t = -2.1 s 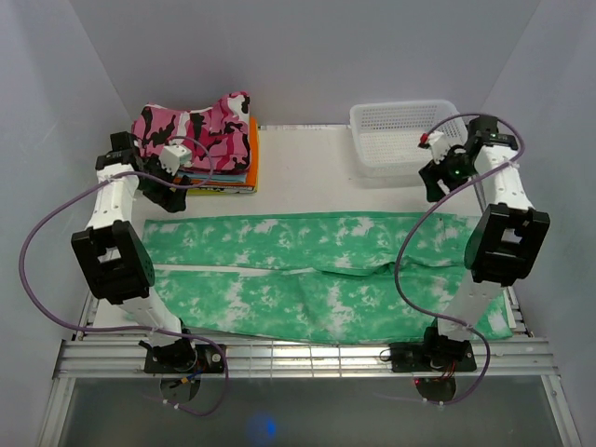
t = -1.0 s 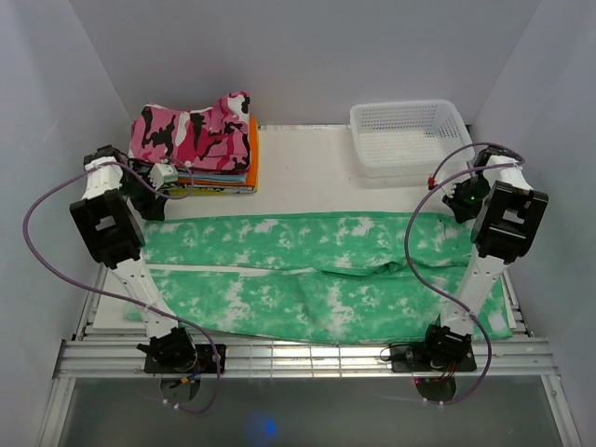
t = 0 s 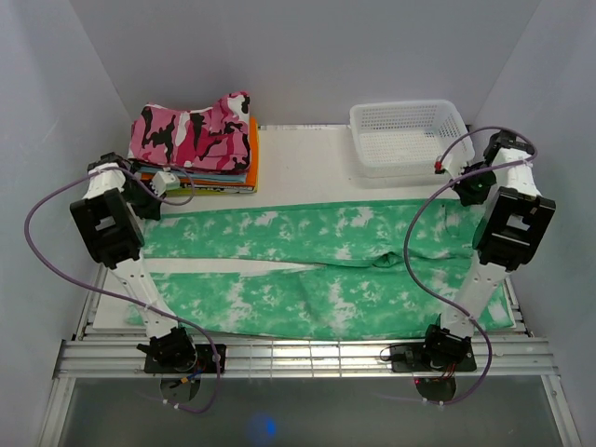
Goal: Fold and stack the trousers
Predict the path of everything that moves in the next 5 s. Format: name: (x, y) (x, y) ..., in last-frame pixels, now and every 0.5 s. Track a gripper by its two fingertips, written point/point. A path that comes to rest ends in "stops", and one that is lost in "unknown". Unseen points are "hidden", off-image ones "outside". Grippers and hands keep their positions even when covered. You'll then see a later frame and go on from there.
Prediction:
green tie-dye trousers: (326, 271) (329, 269) (324, 288) (322, 279) (316, 247) (311, 245) (311, 256) stops
robot's left gripper: (160, 218)/(160, 218) (141, 207)/(141, 207) (158, 301)/(158, 301) (153, 287)/(153, 287) (145, 214)/(145, 214) (127, 241)/(127, 241) (128, 261)/(145, 267) (109, 224)/(131, 235) (141, 269)/(148, 270) (102, 224)/(120, 227) (125, 239)/(133, 240)
robot's right gripper: (465, 204)/(465, 204) (498, 203)/(498, 203) (495, 295)/(495, 295) (481, 285)/(481, 285) (472, 239)/(472, 239) (463, 268)/(463, 268) (466, 285)/(470, 271) (471, 245)/(479, 224) (437, 271)/(443, 260) (447, 271)/(453, 261) (451, 257)/(458, 247)

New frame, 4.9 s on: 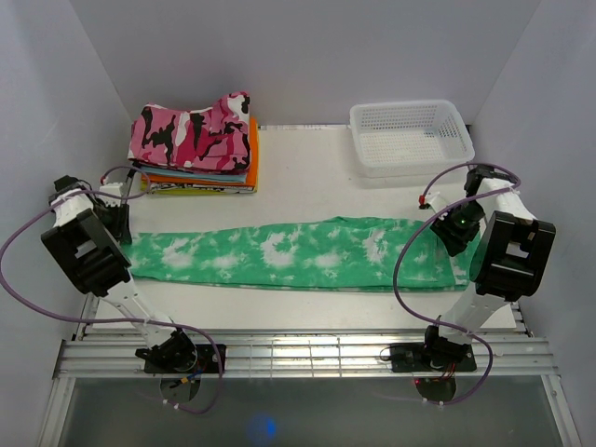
robot's left gripper: (119, 240)/(132, 240) (135, 235)/(135, 235) (129, 233)/(134, 234) (129, 218)/(152, 222) (171, 240)/(191, 246) (226, 265)/(236, 274) (219, 254)/(233, 275) (292, 246)/(296, 266) (316, 259)/(318, 273) (316, 267)/(316, 268) (316, 271)/(316, 275)
robot's right gripper: (451, 255)/(458, 245) (451, 257)/(458, 247) (451, 259)/(457, 249) (442, 219)/(455, 209) (432, 242)/(442, 236) (419, 293)/(424, 281) (419, 272)/(425, 254) (369, 192)/(378, 183) (353, 215)/(359, 207) (364, 223)/(364, 223) (363, 220)/(372, 201)

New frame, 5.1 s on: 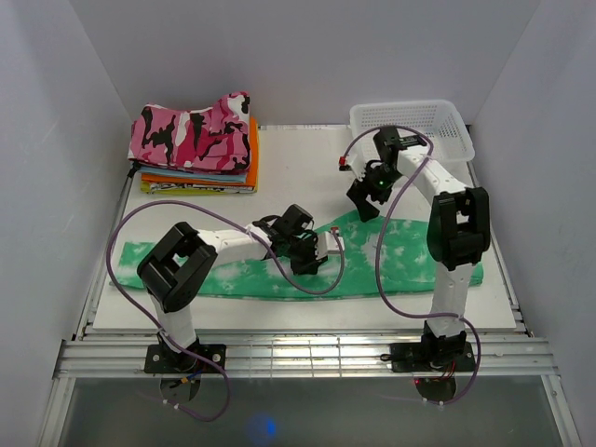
green tie-dye trousers: (311, 262) (311, 265) (311, 265) (311, 266) (306, 273) stops
robot's left gripper: (316, 271)/(316, 275) (310, 218)/(321, 229) (346, 212)/(355, 216) (359, 226)/(359, 226) (362, 259)/(362, 259) (360, 263)/(360, 263) (360, 263)/(360, 263) (360, 262)/(360, 262) (351, 261)/(352, 270) (348, 275)/(348, 277) (336, 269)/(337, 274)
robot's right gripper: (363, 220)/(372, 201) (393, 250)/(398, 235) (396, 273)/(400, 266) (395, 224)/(403, 215) (389, 216)/(398, 209) (372, 236)/(378, 230) (368, 241)/(372, 237) (366, 244)/(371, 239) (368, 242)/(369, 242) (363, 238)/(363, 238) (365, 237)/(366, 237)

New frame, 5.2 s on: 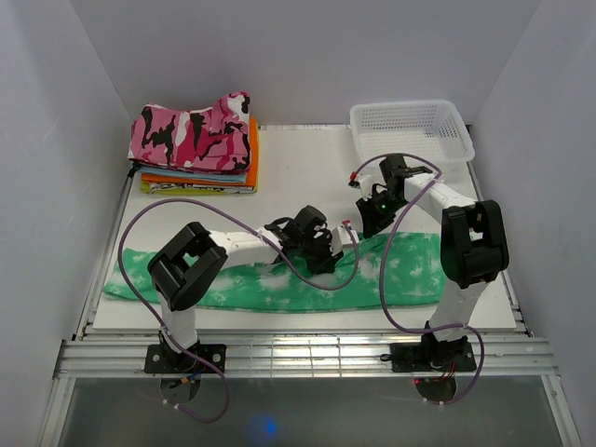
green tie-dye trousers: (305, 277) (305, 272) (305, 273) (307, 277) (307, 278) (307, 277) (309, 275) (314, 270) (319, 266) stops
robot's left gripper: (333, 267)/(334, 272) (298, 239)/(303, 244) (273, 255)/(279, 261) (269, 237)/(276, 245) (272, 259)/(272, 259) (270, 263)/(270, 263) (260, 230)/(268, 237) (250, 269)/(255, 278) (270, 283)/(272, 291) (277, 289)/(278, 295) (278, 292)/(279, 297)
robot's right gripper: (365, 236)/(366, 235) (372, 232)/(373, 232) (375, 236)/(375, 236) (382, 247)/(382, 247) (382, 244)/(382, 244) (382, 241)/(382, 241) (383, 238)/(383, 238) (385, 225)/(399, 216) (382, 226)/(395, 215) (383, 248)/(395, 239) (382, 248)/(393, 240)

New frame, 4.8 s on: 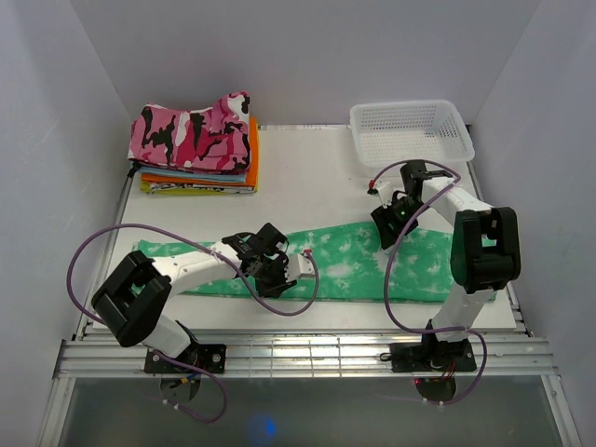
robot's left gripper: (278, 291)/(279, 297) (279, 294)/(279, 294) (280, 299)/(280, 299) (280, 310)/(280, 310) (271, 282)/(275, 294) (190, 216)/(201, 220) (138, 240)/(148, 242) (135, 245)/(142, 246) (140, 243)/(144, 244) (144, 246)/(144, 246) (135, 243)/(135, 243)
robot's right gripper: (383, 248)/(394, 239) (382, 248)/(393, 240) (382, 252)/(393, 244) (382, 252)/(393, 244) (397, 250)/(409, 241) (408, 264)/(419, 255) (407, 258)/(417, 251) stops

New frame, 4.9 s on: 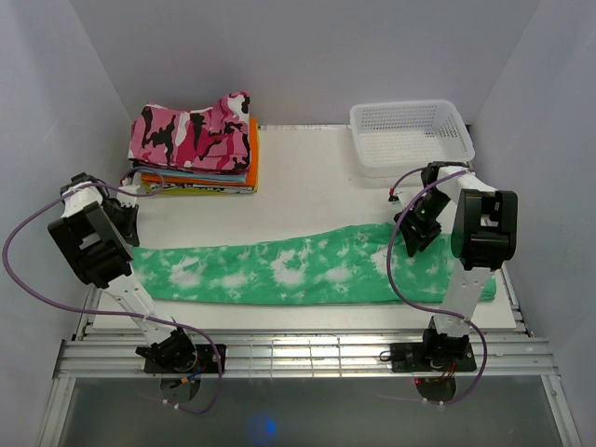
green tie-dye trousers: (319, 269) (319, 269) (319, 269) (317, 267) (315, 252) (315, 244) (315, 244) (315, 244) (317, 244) (322, 242) (323, 242)
robot's left gripper: (139, 244)/(139, 244) (133, 246)/(133, 246) (141, 215)/(155, 218) (211, 256)/(219, 257) (207, 234)/(215, 234) (168, 215)/(191, 211) (179, 243)/(199, 236) (164, 249)/(184, 236) (116, 232)/(141, 223) (128, 251)/(148, 243) (148, 247)/(150, 247)
robot's right gripper: (410, 256)/(420, 251) (410, 256)/(420, 251) (399, 245)/(414, 236) (407, 271)/(419, 262) (402, 253)/(416, 246) (385, 236)/(396, 226) (345, 243)/(350, 238) (358, 255)/(368, 237) (398, 266)/(412, 247) (407, 254)/(423, 239) (408, 240)/(426, 226)

